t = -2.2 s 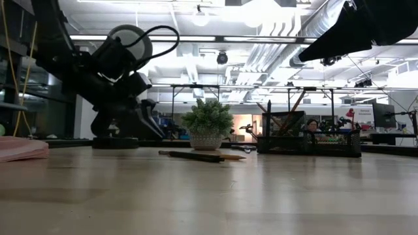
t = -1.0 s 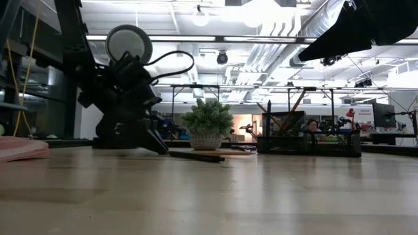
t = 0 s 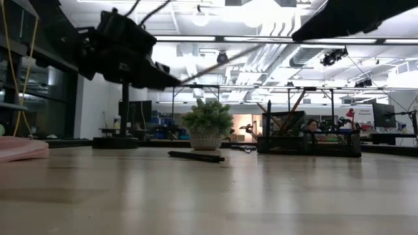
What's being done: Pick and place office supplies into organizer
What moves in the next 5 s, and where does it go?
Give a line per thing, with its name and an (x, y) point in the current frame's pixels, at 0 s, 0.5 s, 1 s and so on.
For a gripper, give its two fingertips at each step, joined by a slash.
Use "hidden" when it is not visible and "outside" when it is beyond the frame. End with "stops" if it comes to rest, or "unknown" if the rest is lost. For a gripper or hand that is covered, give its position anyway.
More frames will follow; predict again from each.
orange pencil: (221, 63) (205, 23) (194, 3) (193, 2) (193, 1) hidden hidden hidden (297, 70) (295, 81) (292, 96)
robot's left gripper: (180, 84)/(180, 84) (177, 49)/(177, 49) (175, 28)/(175, 28) (175, 27)/(175, 27) (175, 27)/(175, 27) (176, 29)/(176, 28) (182, 32)/(178, 32) (185, 37)/(179, 36) (184, 41)/(178, 40) stops
robot's right gripper: (293, 36)/(299, 35) (252, 3)/(257, 5) outside outside outside outside outside (273, 6)/(274, 6) (300, 34)/(301, 35) (296, 49)/(297, 49) (291, 62)/(292, 62)

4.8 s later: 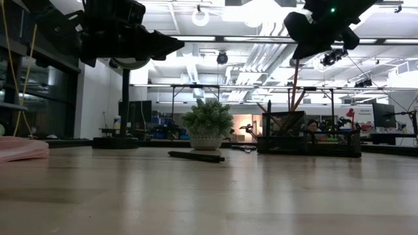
orange pencil: (294, 90) (290, 104) (286, 112) (286, 113) (286, 113) (287, 114) (287, 114) (287, 114) (287, 114) hidden hidden
robot's left gripper: (184, 45)/(178, 43) (184, 45)/(178, 44) (183, 52)/(176, 50) (183, 53)/(176, 52) (180, 62)/(173, 61) (172, 69)/(161, 66) (168, 63)/(156, 56) (169, 62)/(157, 55) (173, 65)/(162, 59) stops
robot's right gripper: (294, 58)/(295, 58) (287, 72)/(288, 72) (275, 85)/(280, 86) (264, 77)/(274, 79) (235, 29)/(238, 39) (226, 32)/(230, 43) (216, 40)/(222, 52) (229, 52)/(238, 62) (210, 97)/(222, 101) (221, 142)/(232, 139) (222, 151)/(233, 150)

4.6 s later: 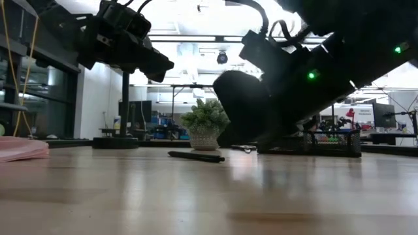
orange pencil: hidden hidden hidden hidden hidden (287, 114) (287, 114) (287, 114) (286, 114) (282, 116) (271, 119)
black pen: (196, 157) (196, 157) (195, 157) (192, 157) (177, 156) (184, 125) (234, 78) (285, 63) (304, 85) (300, 96) (293, 103)
robot's right gripper: (220, 142)/(231, 140) (222, 151)/(231, 151) (212, 154)/(221, 153) (199, 173)/(208, 172) (189, 173)/(192, 173) (197, 128)/(199, 128) (266, 69)/(267, 69) (302, 52)/(303, 52) (319, 72)/(320, 72) (312, 78)/(313, 79) (306, 87)/(308, 88)

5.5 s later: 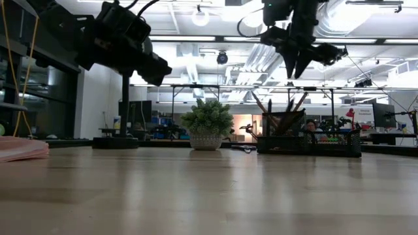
scissors with dark red handles: (246, 148) (246, 148) (246, 148) (246, 148) (246, 148) (246, 148) (246, 148) (247, 148) (249, 144) (252, 128) (256, 96)
robot's right gripper: (290, 79)/(296, 80) (260, 71)/(267, 73) (237, 76)/(244, 78) (239, 108)/(246, 110) (245, 120)/(252, 121) (247, 136)/(254, 136) (250, 147)/(257, 147) (253, 150)/(254, 150) (256, 145)/(256, 145) (258, 124)/(258, 124) (259, 85)/(259, 84)

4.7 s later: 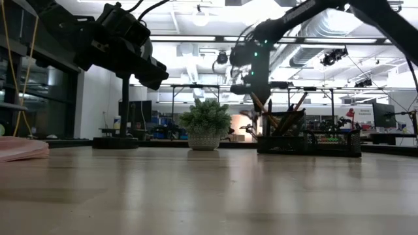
scissors with dark red handles: (253, 119) (257, 84) (259, 51) (259, 77) (269, 82) (280, 87) (283, 100) (285, 108) stops
robot's left gripper: (167, 77)/(155, 71) (167, 77)/(155, 71) (167, 77)/(155, 71) (167, 77)/(155, 71) (166, 79)/(154, 73) (166, 79)/(154, 73) (166, 79)/(155, 73) (166, 79)/(154, 73) (166, 79)/(154, 73) (138, 102)/(123, 95) (116, 107)/(108, 104)
robot's right gripper: (258, 112)/(259, 112) (259, 70)/(260, 70) (262, 31)/(263, 31) (262, 50)/(263, 50) (278, 40)/(279, 40) (288, 60)/(289, 60) (288, 75)/(291, 74) (278, 74)/(290, 71) (272, 44)/(283, 42) (256, 34)/(259, 39) (260, 39)/(261, 44)

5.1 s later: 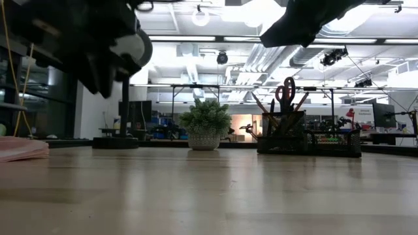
pink sticky note pad: (20, 149) (20, 149) (20, 149) (20, 149) (18, 149) (46, 149) (151, 114) (234, 71) (273, 25) (282, 2) (283, 1)
robot's left gripper: (108, 98)/(98, 95) (65, 98)/(53, 94) (46, 121)/(24, 116) (39, 134)/(22, 129) (28, 157)/(8, 157) (55, 155)/(54, 155) (166, 106)/(166, 106) (240, 61)/(240, 61) (266, 10)/(266, 10) outside outside
robot's right gripper: (260, 40)/(262, 45) (263, 35)/(263, 42) (264, 32)/(264, 39) (264, 32)/(264, 38) (264, 32)/(264, 38) (273, 23)/(271, 30) outside/(294, 7) outside outside outside outside

